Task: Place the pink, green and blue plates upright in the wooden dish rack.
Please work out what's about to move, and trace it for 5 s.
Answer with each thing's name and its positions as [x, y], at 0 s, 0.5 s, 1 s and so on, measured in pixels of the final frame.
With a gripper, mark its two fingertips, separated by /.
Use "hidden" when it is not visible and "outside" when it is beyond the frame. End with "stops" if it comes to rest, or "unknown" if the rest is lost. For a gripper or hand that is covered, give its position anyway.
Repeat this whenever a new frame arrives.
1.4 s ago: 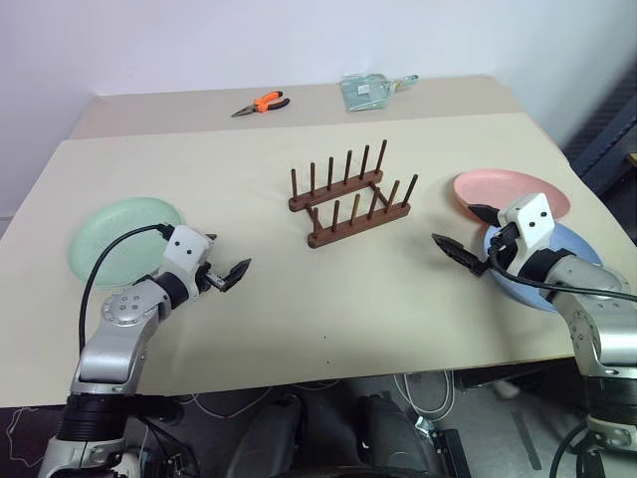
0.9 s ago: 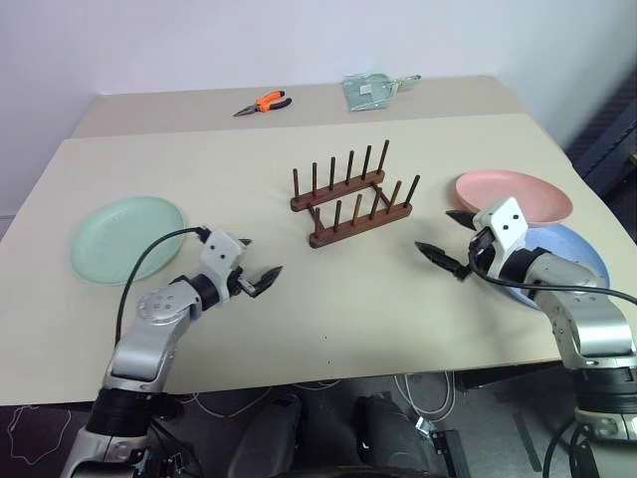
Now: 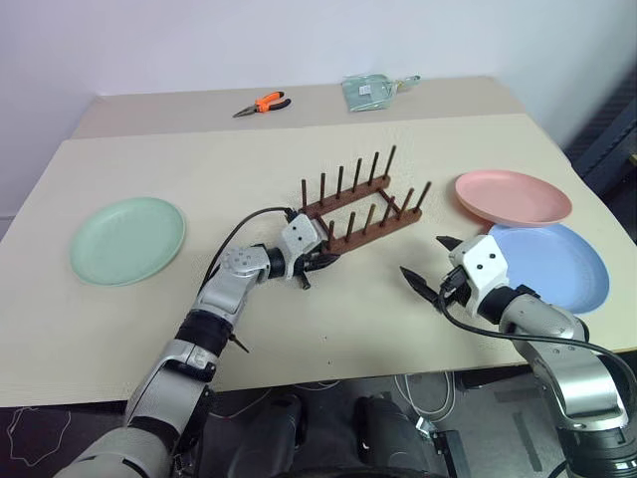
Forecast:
wooden dish rack: [363, 204] [370, 214] [376, 223] [381, 219] [378, 213] [375, 207] stops
pink plate: [513, 197] [515, 199] [517, 200] [518, 201] [516, 199] [513, 198] [496, 177] [466, 150] [441, 138] [445, 171] [434, 170]
left gripper: [331, 248]/[340, 255] [334, 260]/[341, 266] [336, 272]/[342, 278] [335, 266]/[340, 271] [343, 267]/[347, 271] [352, 268]/[355, 271] [354, 268]/[357, 272] [347, 269]/[350, 273] [341, 270]/[344, 274] [322, 244]/[342, 279] [108, 184]/[140, 179]
right gripper: [400, 267]/[436, 237] [404, 265]/[429, 245] [407, 263]/[421, 254] [419, 253]/[427, 249] [470, 237]/[475, 229] [520, 221]/[523, 209] [503, 205]/[507, 202] [465, 187]/[470, 184] [434, 178]/[440, 175] [455, 186]/[485, 162] [363, 287]/[381, 234]

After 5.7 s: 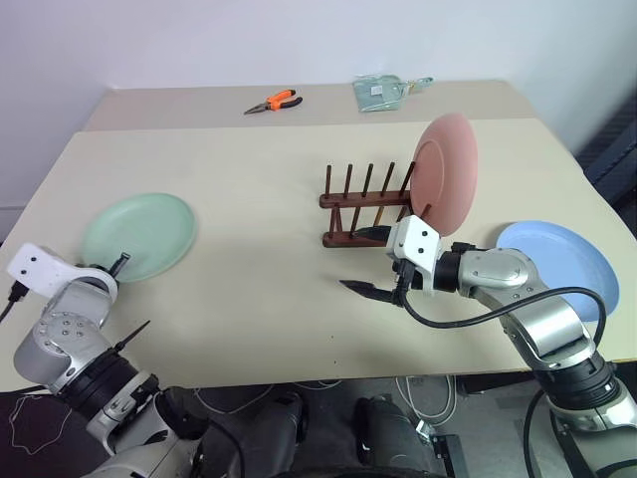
pink plate: [444, 175] [440, 172] [433, 171] [437, 171] [454, 172] [452, 172] [452, 172] [454, 173] [459, 174] stops
green plate: [138, 237] [262, 138] [325, 144] [338, 138] [370, 116] [364, 126] [381, 137] [386, 149] [390, 163] [392, 174] [392, 174]
blue plate: [556, 271] [553, 268] [547, 265] [547, 265] [547, 264] [544, 263] [544, 263] [546, 264] [550, 265] [553, 267] [592, 191]
left gripper: [92, 267]/[99, 268] [200, 128]/[206, 133] [262, 119]/[270, 122] [237, 116]/[262, 114] [195, 160]/[232, 167] [249, 210]/[277, 228] [277, 242]/[300, 265] [291, 249]/[313, 275] [306, 249]/[326, 277] [321, 249]/[340, 279] [319, 248]/[338, 278]
right gripper: [339, 281]/[351, 233] [318, 232]/[336, 174] [317, 211]/[320, 179] [330, 190]/[333, 184] [351, 162]/[372, 156] [353, 151]/[374, 149] [372, 138]/[387, 139] [395, 162]/[414, 156] [438, 219]/[470, 196] [472, 282]/[512, 249] [527, 215]/[550, 199]

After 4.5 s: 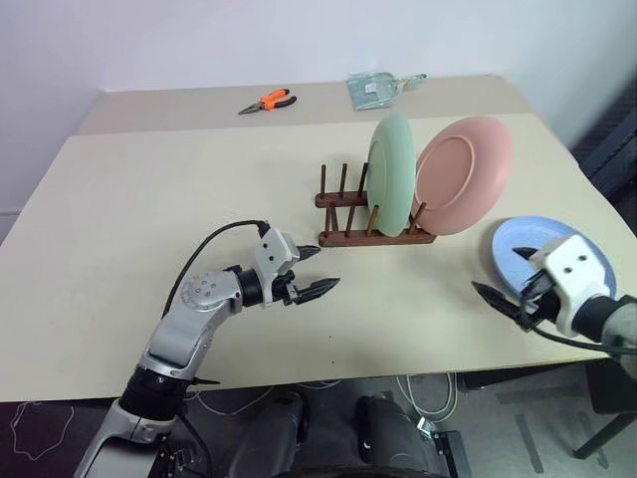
wooden dish rack: [378, 206] [378, 206] [378, 206] [372, 206] [365, 206] [363, 206] [363, 206] [368, 206] [373, 206] stops
pink plate: [464, 175] [464, 175] [464, 175] [456, 173] [448, 170] [445, 169] [445, 169] [450, 171] [456, 173] [449, 172] [434, 170]
green plate: [392, 174] [392, 174] [392, 174] [384, 173] [377, 172] [375, 172] [375, 172] [380, 173] stops
blue plate: [553, 267] [592, 191] [633, 65] [475, 91] [346, 118] [336, 125] [328, 153] [330, 174] [336, 175] stops
left gripper: [321, 249]/[340, 279] [319, 248]/[338, 278] [316, 241]/[334, 269] [287, 238]/[307, 264] [264, 236]/[285, 260] [265, 236]/[287, 260] [266, 237]/[288, 260] [271, 240]/[293, 264] [285, 245]/[306, 271] [315, 251]/[334, 280] [309, 251]/[328, 279]
right gripper: [472, 282]/[512, 249] [527, 215]/[550, 199] [587, 97]/[606, 95] [453, 93]/[467, 93] [341, 96]/[352, 98] [330, 104]/[341, 106] [314, 115]/[326, 116] [372, 124]/[384, 120] [467, 135]/[477, 125] [492, 179]/[497, 174] [496, 184]/[500, 179]

